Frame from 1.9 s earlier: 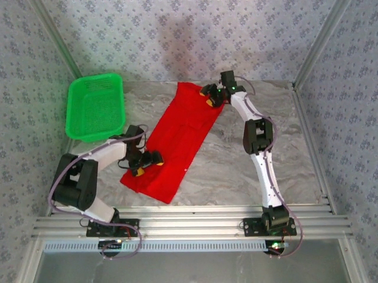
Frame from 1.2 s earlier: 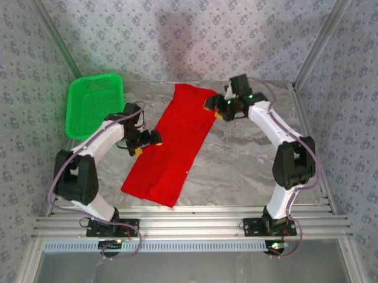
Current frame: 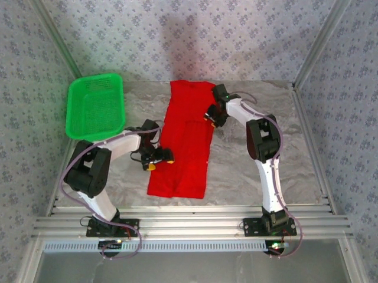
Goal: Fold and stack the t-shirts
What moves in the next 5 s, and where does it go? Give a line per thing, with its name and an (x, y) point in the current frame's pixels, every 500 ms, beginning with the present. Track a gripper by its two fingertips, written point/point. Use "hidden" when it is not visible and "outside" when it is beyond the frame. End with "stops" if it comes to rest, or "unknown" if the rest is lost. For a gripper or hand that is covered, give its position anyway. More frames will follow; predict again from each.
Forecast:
red t-shirt with teddy bear print: (185, 140) (190, 137) (190, 137) (190, 137) (190, 137) (190, 137) (190, 138) (191, 140) (191, 140) (192, 132) (192, 124)
robot's left gripper: (155, 168)/(171, 163) (159, 164)/(176, 157) (146, 180)/(163, 172) (150, 198)/(164, 188) (156, 195)/(168, 186) (157, 194)/(168, 187) (170, 185)/(172, 184) (170, 190)/(170, 190) (169, 177)/(169, 177) (172, 139)/(172, 139) (171, 129)/(171, 129)
robot's right gripper: (208, 119)/(213, 124) (207, 108)/(216, 116) (213, 146)/(223, 152) (212, 188)/(222, 193) (208, 190)/(217, 194) (204, 187)/(213, 191) (207, 189)/(209, 190) (210, 195)/(211, 195) (210, 182)/(210, 182) (210, 145)/(210, 145) (213, 133)/(213, 134)

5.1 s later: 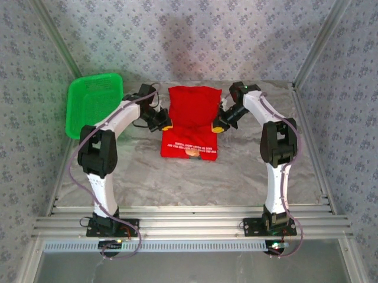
robot's left gripper: (171, 127)/(171, 127) (172, 122)/(172, 122) (170, 118)/(174, 116) (162, 103)/(170, 96) (166, 132)/(166, 132) (172, 119)/(173, 118) (168, 102)/(173, 97) (155, 133)/(164, 125) (157, 152)/(166, 144) (162, 151)/(168, 145) (164, 149)/(164, 148)
robot's right gripper: (213, 131)/(213, 131) (213, 126)/(213, 126) (212, 123)/(215, 125) (213, 110)/(216, 113) (203, 134)/(203, 135) (204, 123)/(205, 124) (206, 102)/(209, 106) (206, 132)/(214, 139) (205, 150)/(212, 157) (205, 147)/(211, 153) (209, 150)/(209, 150)

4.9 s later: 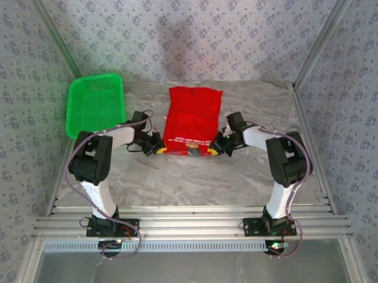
red t-shirt with teddy bear print: (192, 121) (190, 135) (188, 149) (188, 141) (189, 135) (189, 132) (190, 130) stops
robot's left gripper: (165, 150)/(165, 149) (161, 167)/(161, 167) (158, 173)/(158, 173) (159, 150)/(160, 150) (162, 129)/(162, 129) (164, 119)/(164, 119) (168, 113)/(168, 112) (163, 92)/(169, 84) (139, 116)/(150, 109) (90, 141)/(110, 131) (98, 143)/(118, 137)
robot's right gripper: (209, 150)/(209, 151) (208, 170)/(208, 170) (210, 175)/(210, 176) (210, 148)/(210, 148) (211, 131)/(211, 131) (211, 124)/(212, 125) (214, 119)/(214, 120) (223, 102)/(227, 111) (230, 118)/(240, 126) (267, 139)/(287, 147) (263, 140)/(283, 146)

